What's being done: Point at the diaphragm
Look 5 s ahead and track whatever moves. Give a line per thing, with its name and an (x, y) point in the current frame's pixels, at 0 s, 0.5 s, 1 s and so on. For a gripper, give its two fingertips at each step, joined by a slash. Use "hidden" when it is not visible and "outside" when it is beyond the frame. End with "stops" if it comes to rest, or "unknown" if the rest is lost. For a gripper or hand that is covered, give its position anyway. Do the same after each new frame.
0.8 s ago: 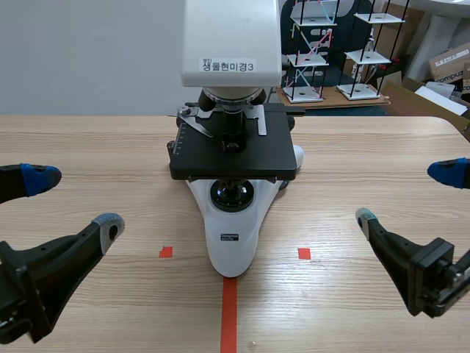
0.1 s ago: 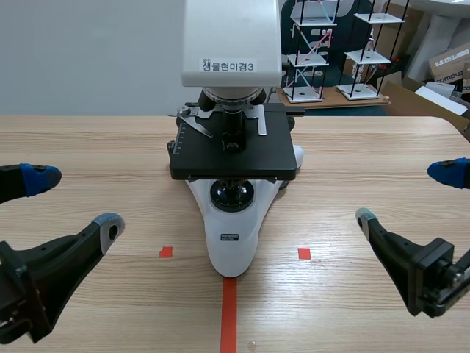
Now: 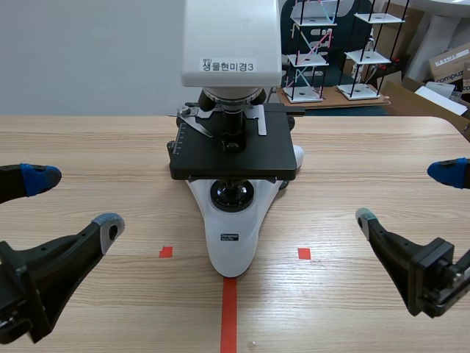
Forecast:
robot's left gripper: (61, 179)/(113, 214) (61, 179)/(113, 214) (61, 179)/(113, 214) (61, 179)/(113, 214) (78, 198)/(94, 209) (63, 251)/(63, 251) (135, 309)/(135, 309) (122, 287)/(122, 287) (164, 247)/(164, 247) (180, 226)/(180, 226) (179, 224)/(179, 224)

